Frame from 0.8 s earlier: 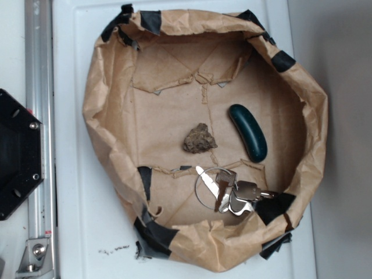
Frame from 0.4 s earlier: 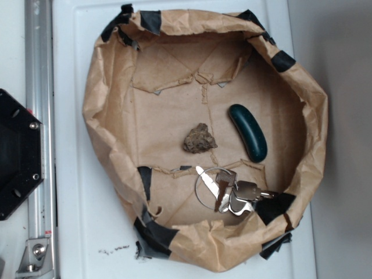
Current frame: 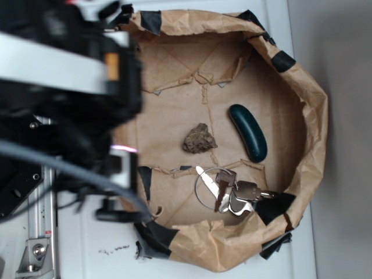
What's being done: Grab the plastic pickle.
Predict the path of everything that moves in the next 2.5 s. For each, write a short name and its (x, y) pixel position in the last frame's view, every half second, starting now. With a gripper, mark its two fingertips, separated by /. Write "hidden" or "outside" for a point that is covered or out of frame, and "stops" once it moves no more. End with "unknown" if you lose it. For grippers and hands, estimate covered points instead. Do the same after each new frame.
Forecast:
dark green plastic pickle: (248, 133) (248, 133) (247, 135) hidden hidden (224, 128)
brown rock: (199, 139) (199, 139) (198, 139) (172, 131) (174, 128) (176, 124)
black robot gripper: (123, 48)/(124, 151) (192, 67)/(188, 147) (234, 90)/(224, 152) (238, 97)/(225, 155) (256, 102)/(239, 150) (237, 112)/(225, 145)

